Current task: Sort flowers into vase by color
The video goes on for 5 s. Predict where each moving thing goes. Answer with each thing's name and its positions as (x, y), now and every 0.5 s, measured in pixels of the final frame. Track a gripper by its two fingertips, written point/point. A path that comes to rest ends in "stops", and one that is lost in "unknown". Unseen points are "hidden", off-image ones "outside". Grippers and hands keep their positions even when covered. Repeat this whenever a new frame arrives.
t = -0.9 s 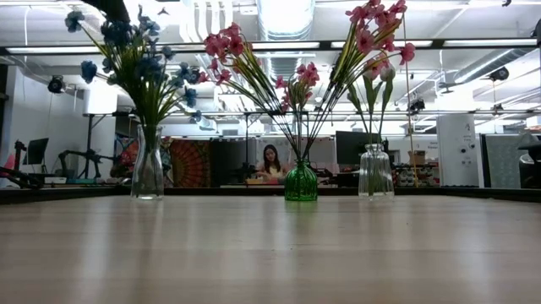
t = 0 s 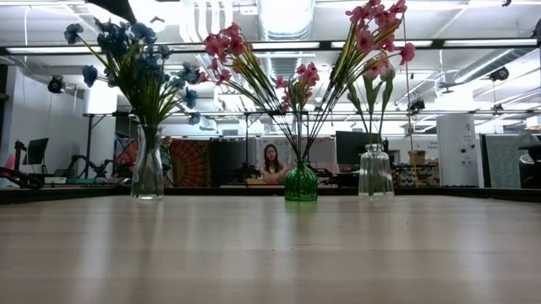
robot's left gripper: (134, 22)/(134, 22) (135, 19)/(135, 19) (130, 10)/(130, 10) (127, 46)/(127, 46) (138, 6)/(138, 6) (128, 5)/(128, 5) (129, 40)/(129, 40) (133, 49)/(133, 49) outside outside outside

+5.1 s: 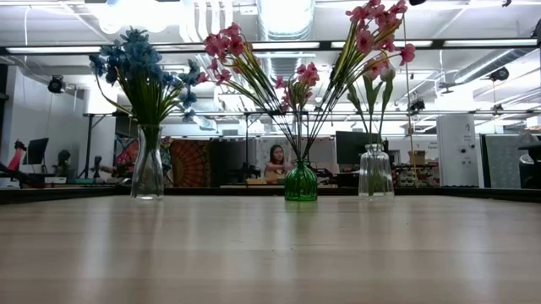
robot's left gripper: outside outside outside (102, 6)/(102, 6) (72, 25)/(72, 25) (118, 90)/(118, 90) (121, 96)/(121, 96) (120, 106)/(120, 106) (119, 115)/(119, 115) (119, 123)/(119, 123) (118, 130)/(118, 130)
robot's right gripper: outside outside outside outside/(435, 11) (446, 35)/(432, 50) (434, 56)/(427, 64) stops

